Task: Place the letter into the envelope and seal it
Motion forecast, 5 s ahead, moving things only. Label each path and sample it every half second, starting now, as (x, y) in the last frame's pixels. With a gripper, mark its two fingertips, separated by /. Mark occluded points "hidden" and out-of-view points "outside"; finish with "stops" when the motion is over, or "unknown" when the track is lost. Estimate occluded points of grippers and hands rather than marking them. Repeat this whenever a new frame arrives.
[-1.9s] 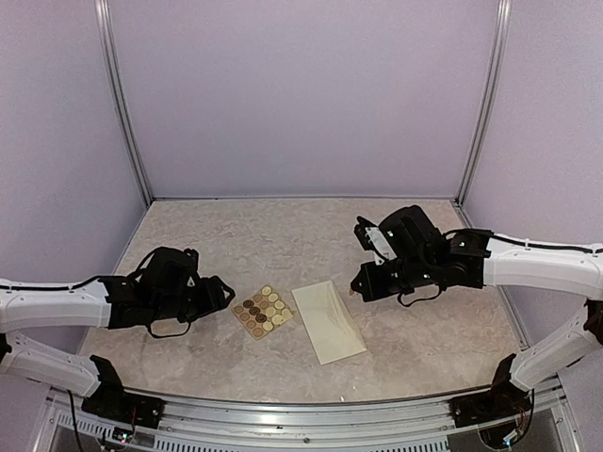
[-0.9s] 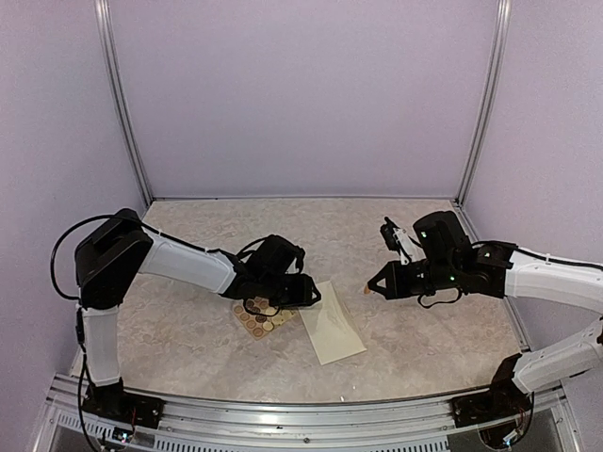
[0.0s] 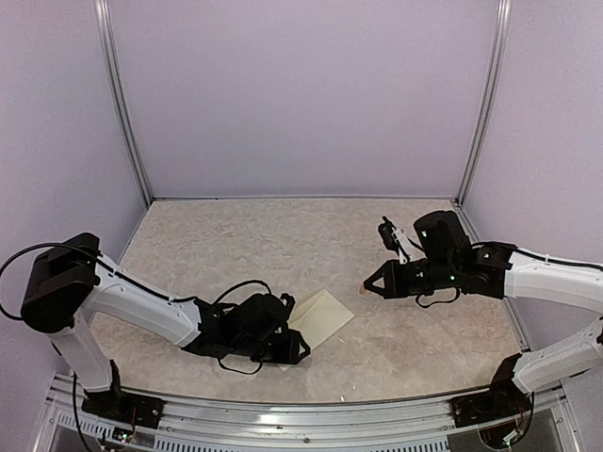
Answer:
cream envelope: (305, 327) (300, 330) (300, 330) (303, 330) (306, 331) (309, 331) (312, 331) stops
round brown seal sticker: (362, 289) (358, 293) (353, 297) (345, 302) (336, 308) (330, 313) (327, 318) (324, 326) (324, 329) stops
robot's left gripper: (294, 350)/(309, 350) (280, 302)/(295, 299) (268, 306)/(275, 305) (274, 324)/(279, 323) (285, 326)/(290, 326) (294, 326)/(299, 326) (300, 331)/(303, 331) stops
robot's right gripper: (366, 284)/(366, 284) (362, 289)/(362, 289) (357, 292)/(357, 292) (349, 295)/(349, 295) (336, 305)/(336, 305) (332, 308)/(332, 308) (328, 313)/(328, 313) (324, 322)/(324, 322) (324, 324)/(324, 324) (322, 328)/(322, 328) (319, 329)/(319, 329)

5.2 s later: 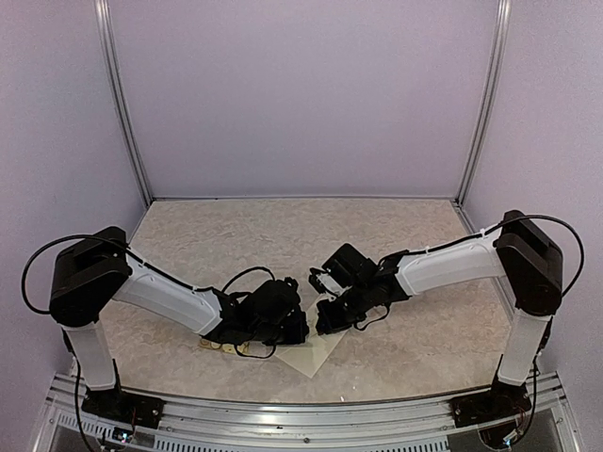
robot's right gripper: (318, 329)/(318, 329) (315, 331)/(315, 331) (313, 318)/(318, 317) (316, 326)/(316, 326) (316, 331)/(316, 331) (316, 330)/(316, 330) (321, 330)/(321, 330) (328, 328)/(328, 328) (329, 325)/(329, 325) (317, 326)/(317, 326) (315, 331)/(315, 331)

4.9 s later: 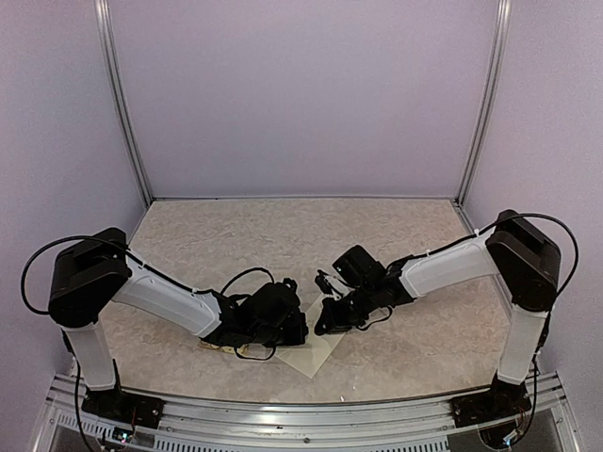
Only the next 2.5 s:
robot's left gripper: (305, 332)/(307, 331) (305, 332)/(307, 331) (305, 332)/(307, 331) (304, 332)/(306, 332) (290, 330)/(302, 330) (244, 261)/(277, 256)
robot's right gripper: (317, 330)/(317, 330) (314, 331)/(314, 331) (319, 331)/(319, 331) (325, 332)/(325, 332) (340, 330)/(340, 330) (329, 279)/(360, 277)

